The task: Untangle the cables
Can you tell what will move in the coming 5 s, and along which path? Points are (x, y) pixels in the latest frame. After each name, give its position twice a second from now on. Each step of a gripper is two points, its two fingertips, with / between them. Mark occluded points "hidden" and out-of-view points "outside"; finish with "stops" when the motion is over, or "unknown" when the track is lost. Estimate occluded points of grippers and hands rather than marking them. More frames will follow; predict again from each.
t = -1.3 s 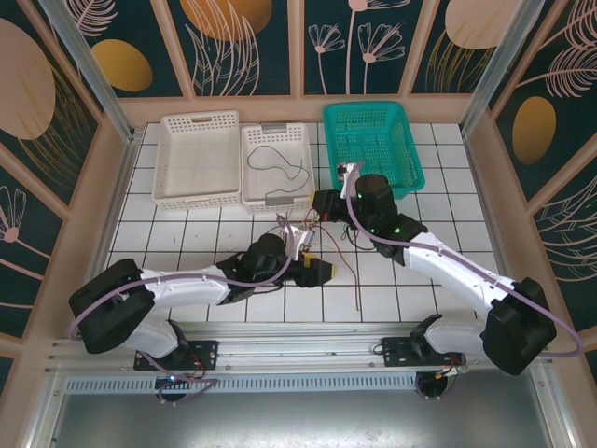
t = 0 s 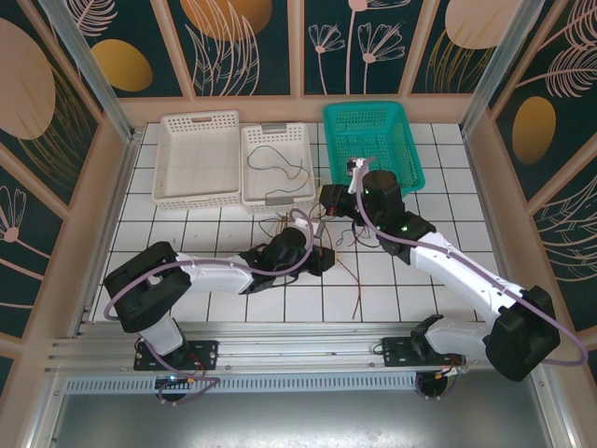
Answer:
red cable: (328, 255) (308, 248) (288, 241) (265, 232) (231, 214) (209, 180) (189, 153) (181, 157) (182, 170) stops
yellow cable: (311, 206) (327, 208) (343, 210) (363, 215) (391, 228) (389, 227) (382, 224) (373, 221) (366, 219) (361, 218) (354, 216)
red cable: (326, 227) (332, 229) (338, 232) (349, 237) (375, 251) (387, 253) (391, 256) (384, 258) (379, 259) (378, 259) (367, 263)
red cable: (331, 230) (337, 233) (342, 236) (353, 241) (381, 254) (392, 257) (395, 260) (388, 264) (384, 265) (382, 265) (370, 268)
yellow cable: (303, 233) (306, 229) (310, 225) (318, 226) (341, 241) (346, 242) (348, 243) (347, 243) (346, 244) stops
black cable: (322, 231) (324, 230) (325, 228) (333, 230) (361, 244) (370, 243) (372, 243) (369, 245) (366, 245) (365, 245) (354, 254)
black cable: (285, 228) (290, 222) (295, 216) (304, 214) (330, 221) (335, 224) (338, 226) (337, 226) (336, 227) (336, 227) (334, 232)
robot's left gripper: (335, 255)/(336, 255) (314, 255)/(314, 255) (267, 240)/(267, 240) (236, 231)/(236, 231) (192, 209)/(192, 209) (179, 185)/(179, 185) (183, 145)/(183, 145) (174, 135)/(174, 135) (186, 153)/(186, 153) (185, 157)/(200, 152) (182, 145)/(209, 134)
robot's right gripper: (321, 190)/(321, 190) (347, 178)/(347, 178) (375, 189)/(375, 189) (399, 201)/(399, 201) (427, 220)/(427, 220) (420, 222)/(420, 222) (401, 214)/(401, 214) (390, 211)/(390, 211) (378, 212)/(378, 212) (371, 213)/(372, 213) (361, 198)/(361, 198)

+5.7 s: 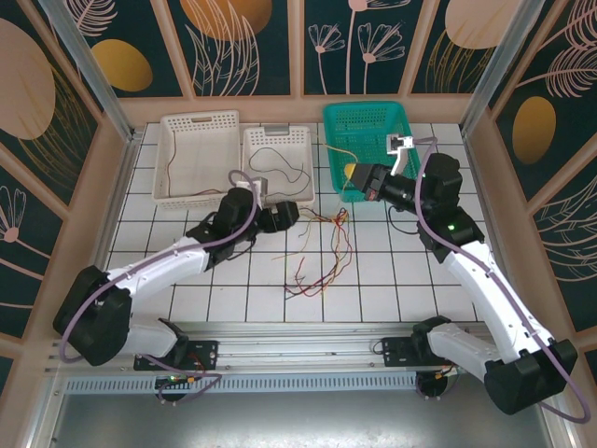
yellow cable: (336, 203) (342, 202) (342, 200) (340, 199) (339, 199) (338, 199) (336, 198) (335, 198) (338, 196) (341, 194) (356, 195)
red cable: (329, 254) (344, 253) (346, 251) (346, 251) (348, 249) (348, 250) (340, 252) (332, 257) (324, 259) (317, 262) (308, 262)
red cable: (326, 260) (344, 259) (347, 257) (348, 256) (350, 255) (350, 255) (342, 258) (332, 263) (324, 265) (316, 267) (306, 266)
yellow cable: (314, 237) (329, 243) (334, 243) (336, 243) (339, 243) (339, 244) (331, 246) (324, 249) (319, 249) (313, 248) (306, 248)
black cable: (319, 249) (333, 249) (335, 248) (337, 248) (340, 247) (339, 248) (332, 250) (324, 253) (318, 254) (312, 254) (306, 254)
black cable: (314, 231) (323, 233) (326, 234) (328, 234) (331, 235) (330, 235) (324, 237) (319, 239) (314, 241) (310, 242) (306, 243)
robot's left gripper: (271, 211)/(295, 207) (312, 243)/(329, 251) (335, 248)/(353, 259) (341, 253)/(359, 263) (351, 253)/(362, 258) (354, 257)/(354, 257) (340, 262)/(342, 263) (333, 267)/(345, 279) (334, 259)/(352, 271) (338, 261)/(340, 263) (312, 268)/(312, 268)
robot's right gripper: (347, 168)/(347, 168) (342, 167)/(342, 167) (339, 164)/(339, 164) (335, 164)/(335, 164) (329, 167)/(329, 167) (327, 167)/(328, 167) (333, 166)/(333, 166) (331, 168)/(331, 168) (328, 171)/(328, 171) (325, 173)/(325, 173) (397, 159)/(397, 159)

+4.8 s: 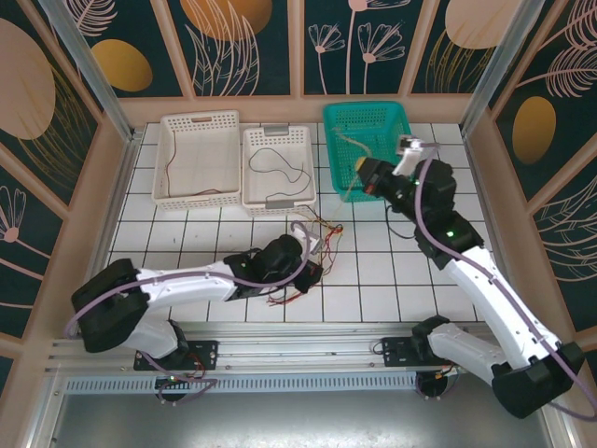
yellow cable: (343, 193) (375, 197) (396, 198) (398, 198) (399, 199) (400, 191) (396, 170) (392, 149) (390, 101) (391, 95) (386, 105)
red cable: (312, 263) (302, 260) (269, 255) (229, 250) (212, 248) (218, 244) (245, 236) (271, 229) (279, 231) (285, 233) (290, 235)
red cable: (311, 268) (300, 263) (265, 259) (225, 254) (207, 252) (213, 248) (241, 241) (269, 233) (276, 236) (282, 238) (288, 240)
yellow cable: (310, 248) (300, 248) (274, 244) (240, 240) (222, 240) (227, 238) (249, 234) (271, 230) (277, 231) (279, 232) (285, 233)
black cable: (308, 255) (302, 253) (274, 249) (237, 247) (219, 246) (225, 243) (249, 237) (274, 231) (282, 231) (286, 231) (290, 231)
black cable: (307, 243) (304, 245) (279, 244) (243, 243) (226, 242) (230, 239) (252, 232) (274, 226) (280, 225) stops
robot's left gripper: (321, 270)/(321, 270) (296, 272)/(296, 272) (254, 259)/(255, 259) (214, 253)/(214, 253) (196, 253)/(196, 253) (191, 249)/(191, 249) (245, 240)/(245, 240) (263, 232)/(263, 232) (267, 236)/(267, 236) (272, 238)/(272, 238) (280, 240)/(280, 240)
robot's right gripper: (360, 161)/(360, 161) (427, 160)/(427, 160) (461, 172)/(461, 172) (475, 180)/(475, 180) (479, 183)/(479, 183) (488, 198)/(488, 198) (448, 187)/(448, 187) (434, 104)/(434, 104) (428, 24)/(428, 24) outside (400, 35)/(400, 35)

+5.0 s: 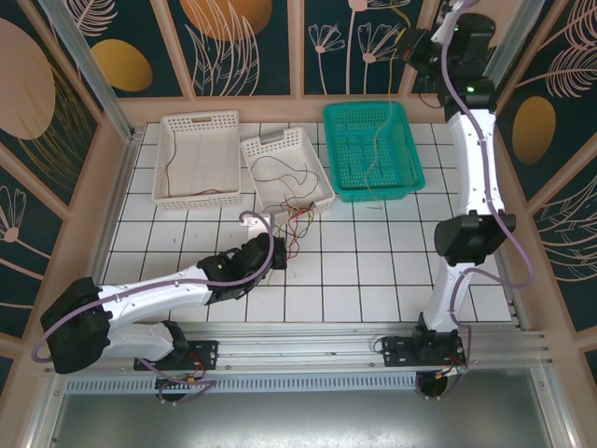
yellow cable: (386, 105) (382, 105) (387, 91) (390, 91) (381, 126) (370, 155) stops
red cable: (290, 235) (291, 235) (292, 236) (293, 237) (296, 238) (301, 240) (305, 241) (307, 238) (308, 236) (312, 236) (333, 229)
red cable: (288, 240) (289, 240) (290, 241) (291, 242) (294, 243) (299, 245) (303, 246) (305, 243) (307, 241) (311, 241) (334, 235)
yellow cable: (285, 233) (285, 233) (287, 234) (287, 234) (291, 234) (297, 234) (302, 236) (304, 233) (305, 231) (299, 230) (282, 227)
black cable: (290, 231) (291, 231) (292, 232) (293, 232) (295, 232) (300, 232) (303, 234) (305, 232) (306, 231) (302, 232) (287, 232)
black cable: (285, 224) (285, 224) (286, 225) (286, 225) (289, 225) (294, 226) (297, 227) (298, 226) (299, 225) (296, 224) (283, 221)
robot's left gripper: (280, 240)/(280, 240) (281, 241)/(281, 241) (283, 245)/(283, 245) (283, 245)/(283, 245) (288, 244)/(288, 244) (297, 244)/(297, 244) (302, 242)/(302, 242) (303, 235)/(303, 235) (307, 234)/(307, 234) (305, 236)/(305, 236) (267, 229)/(267, 229)
robot's right gripper: (400, 36)/(400, 36) (395, 32)/(395, 32) outside outside (373, 116)/(373, 116) (377, 118)/(386, 125) (372, 136)/(384, 145) (330, 203)/(339, 204) (315, 222)/(323, 221) (313, 223)/(313, 223) (349, 221)/(349, 221)

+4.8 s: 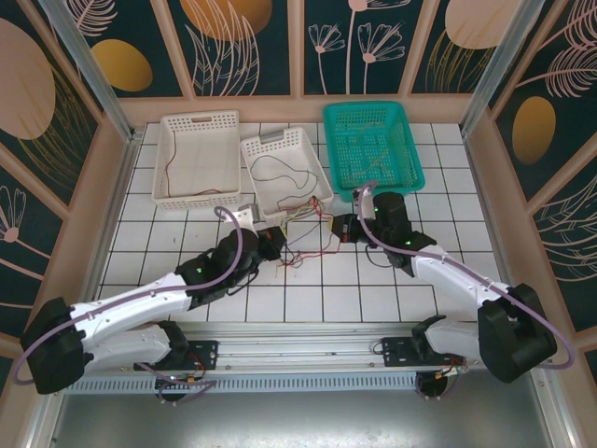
red cable: (317, 231) (365, 225) (378, 221) (356, 217) (355, 207) (359, 197) (350, 195) (340, 199) (335, 205) (329, 211) (322, 218)
red cable: (317, 237) (367, 232) (382, 229) (359, 226) (360, 218) (365, 209) (358, 207) (348, 211) (345, 214) (338, 221) (330, 228)
yellow cable: (292, 227) (263, 227) (248, 231) (273, 236) (295, 244) (305, 252) (307, 269) (307, 285) stops
black cable: (297, 231) (268, 234) (253, 242) (278, 248) (298, 255) (305, 262) (310, 271) (312, 279) stops
black cable: (291, 222) (267, 220) (255, 223) (277, 231) (299, 240) (310, 249) (314, 269) (316, 286) stops
robot's left gripper: (281, 229)/(281, 229) (253, 231)/(253, 231) (226, 221)/(226, 221) (268, 226)/(268, 226) (297, 237)/(297, 237) (304, 246)/(304, 246) (304, 245)/(309, 246) (299, 242)/(315, 245) (312, 233)/(329, 244) (330, 250)/(344, 266) (317, 239)/(335, 257)
robot's right gripper: (331, 222)/(331, 222) (372, 220)/(372, 220) (411, 224)/(411, 224) (369, 224)/(369, 224) (379, 209)/(379, 209) (382, 206)/(382, 206) (373, 203)/(373, 203) (375, 201)/(375, 201) (364, 205)/(364, 205) (349, 211)/(349, 211) (342, 215)/(342, 215)

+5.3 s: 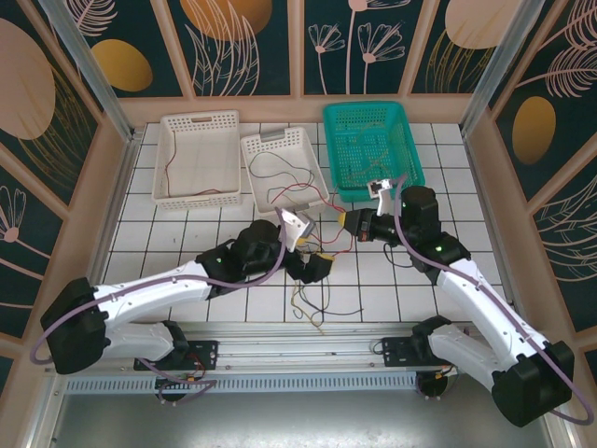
red cable: (318, 222) (316, 226) (303, 231) (296, 233) (296, 233) (293, 228) (281, 224) (275, 218) (274, 218) (263, 213) (228, 192)
red cable: (326, 232) (323, 236) (315, 242) (310, 245) (310, 245) (305, 242) (300, 242) (298, 240) (299, 239) (304, 236) (321, 225)
robot's left gripper: (310, 237)/(333, 259) (297, 230)/(322, 253) (302, 237)/(326, 260) (318, 249)/(326, 259) (321, 253)/(321, 253) (313, 243)/(313, 243) (301, 230)/(301, 230) (301, 230)/(301, 230) (301, 231)/(301, 231) (289, 226)/(289, 226) (238, 195)/(238, 195)
robot's right gripper: (340, 218)/(340, 218) (340, 220)/(340, 220) (325, 228)/(325, 228) (321, 230)/(321, 230) (321, 228)/(321, 228) (317, 229)/(320, 228) (320, 228)/(328, 227) (319, 242)/(331, 239) (310, 245)/(315, 241) (318, 240)/(318, 240) (351, 217)/(351, 217)

